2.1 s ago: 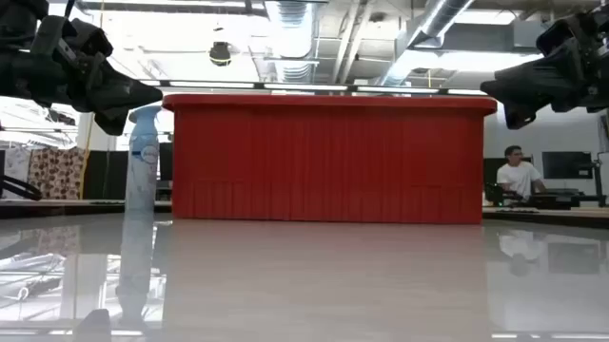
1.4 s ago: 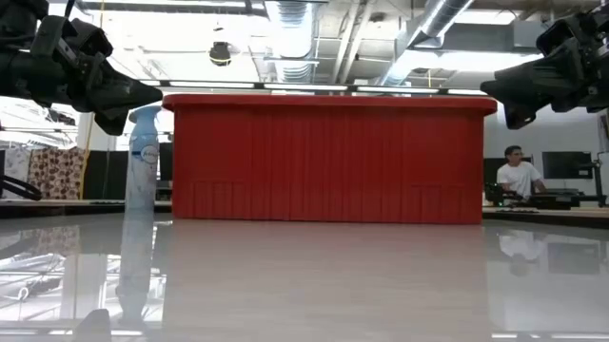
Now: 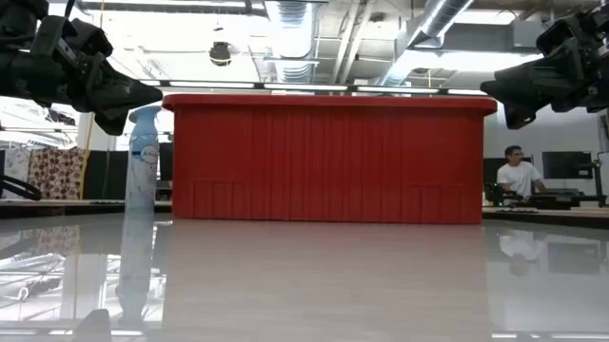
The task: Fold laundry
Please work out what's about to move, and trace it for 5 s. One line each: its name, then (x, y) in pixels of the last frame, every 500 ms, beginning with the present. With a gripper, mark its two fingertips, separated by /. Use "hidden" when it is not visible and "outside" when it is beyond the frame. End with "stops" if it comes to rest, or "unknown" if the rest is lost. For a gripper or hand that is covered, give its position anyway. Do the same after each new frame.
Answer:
robot's left gripper: (160, 97)/(160, 97) (160, 96)/(160, 96) (161, 97)/(161, 97) (165, 83)/(165, 83) (151, 66)/(151, 66) (154, 4)/(154, 4) outside outside (252, 26)/(257, 15) (266, 50)/(272, 40) (265, 51)/(270, 41)
robot's right gripper: (494, 83)/(481, 95) (494, 78)/(481, 91) (491, 78)/(479, 90) (490, 58)/(478, 72) outside outside outside (352, 12)/(367, 26) (369, 100)/(384, 101) (382, 150)/(400, 150) (379, 179)/(394, 181)

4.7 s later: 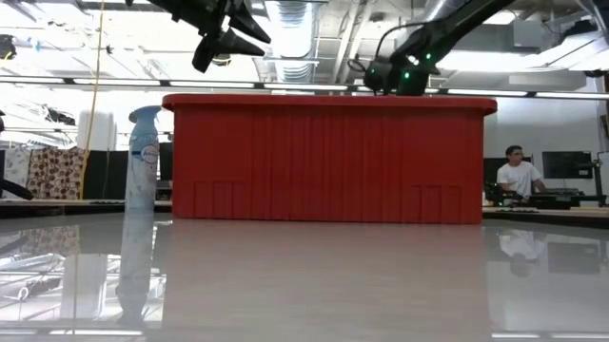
blue cloth garment: hidden hidden hidden hidden (334, 111) (329, 97) (324, 83) (322, 78) (322, 78) (311, 74) (274, 50)
robot's left gripper: (265, 51)/(270, 41) (265, 51)/(270, 41) (264, 54)/(269, 45) (258, 34)/(261, 24) (244, 35)/(248, 27) (260, 65)/(266, 57) (270, 60)/(274, 49) (283, 51)/(284, 38) (289, 51)/(289, 42) (283, 29)/(283, 29) outside
robot's right gripper: (382, 166)/(400, 166) (383, 178)/(388, 179) (361, 130)/(362, 131) (326, 69)/(327, 69) (328, 58)/(329, 59) (317, 18)/(318, 19) (315, 13)/(316, 15) (313, 10)/(314, 11) (313, 9)/(314, 11) (320, 22)/(323, 26) (328, 31)/(334, 38)

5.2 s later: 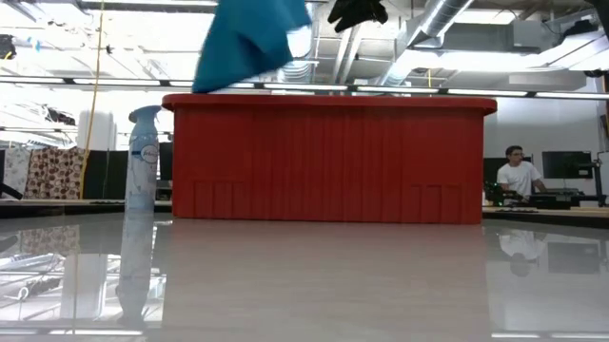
blue cloth garment: (249, 28) (62, 14) (69, 135) (53, 132) (103, 205) (165, 233) (176, 233) (176, 233) (177, 233) (184, 238) (201, 246)
robot's left gripper: outside outside (78, 13)/(78, 13) outside (165, 129)/(165, 128) (261, 157)/(259, 150) (270, 150)/(266, 135) (271, 149)/(266, 134) (271, 151)/(267, 137) (278, 146)/(275, 131) (213, 190)/(207, 181)
robot's right gripper: (327, 19)/(334, 28) outside/(323, 8) outside outside outside (331, 68)/(343, 84) (289, 95)/(305, 120) (275, 120)/(288, 142) (266, 148)/(279, 166) (275, 172)/(276, 172) (308, 187)/(308, 188)

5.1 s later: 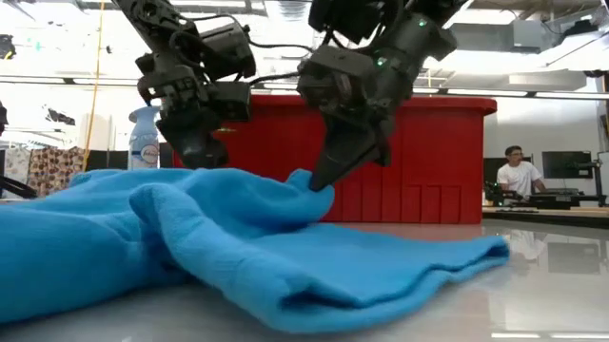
blue cloth garment: (205, 247) (220, 255) (222, 254) (221, 251) (219, 248) (218, 246) (217, 244) (217, 243) (218, 242) (218, 230) (217, 206)
robot's left gripper: (209, 190)/(203, 178) (156, 212)/(150, 196) (165, 160)/(173, 147) (121, 145)/(136, 130) (72, 184)/(93, 164) (71, 196)/(94, 174) (67, 209)/(92, 188) (79, 230)/(106, 206) (105, 216)/(107, 215) (154, 171)/(155, 171) (181, 152)/(181, 152)
robot's right gripper: (312, 188)/(312, 188) (329, 193)/(329, 194) (325, 192)/(325, 192) (322, 191)/(323, 191) (313, 187)/(314, 187) (307, 183)/(308, 184) (305, 182)/(306, 183) (301, 179)/(302, 180) (301, 179)/(302, 180) (294, 172)/(295, 172) (261, 130)/(262, 131)

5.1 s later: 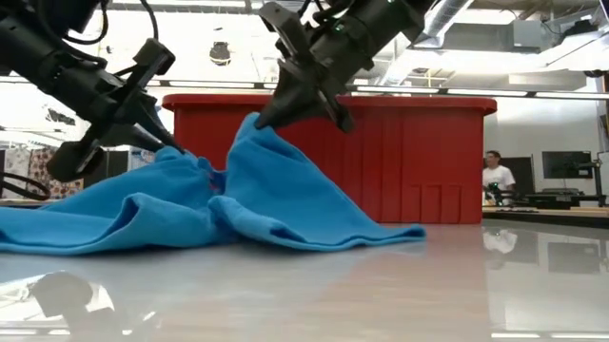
blue cloth garment: (217, 201) (212, 189) (208, 183) (209, 181) (204, 181) (205, 181) (209, 179) (208, 178) (206, 178) stops
robot's left gripper: (184, 151)/(184, 151) (208, 128)/(208, 128) (216, 116)/(216, 115) (220, 107)/(220, 107) (220, 105)/(220, 105) (218, 111)/(218, 111) (221, 103)/(221, 102) (220, 107)/(220, 107) (218, 109)/(219, 107) (220, 104)/(227, 88) (219, 104)/(226, 88)
robot's right gripper: (256, 125)/(257, 126) (244, 110)/(245, 111) (240, 103)/(241, 105) (236, 105)/(237, 106) (225, 113)/(226, 114) (219, 101)/(220, 102) (223, 106)/(224, 107) stops

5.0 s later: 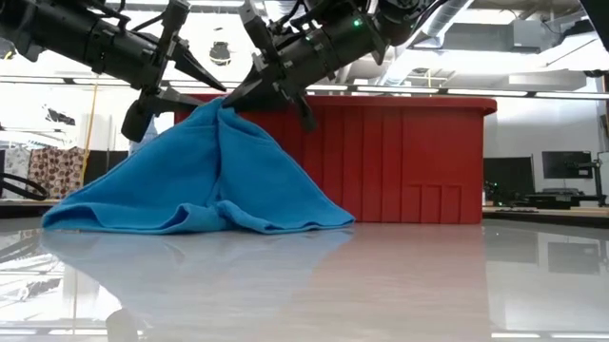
blue cloth garment: (202, 178) (201, 178) (204, 180) (207, 183) (209, 186) (225, 178) (246, 138) (243, 92) (248, 78) (242, 79) (229, 82)
robot's left gripper: (219, 104)/(226, 88) (221, 100)/(228, 83) (228, 108)/(235, 91) (236, 114)/(240, 102) (235, 119)/(236, 118) (245, 101)/(245, 100) (248, 15)/(247, 13) outside outside outside outside
robot's right gripper: (225, 104)/(225, 105) (223, 103)/(224, 104) (223, 103)/(224, 104) (222, 107)/(223, 109) (221, 111)/(226, 118) (291, 128)/(295, 132) (302, 55)/(306, 68) outside/(313, 19) outside/(305, 13) outside/(304, 14) outside/(315, 8)

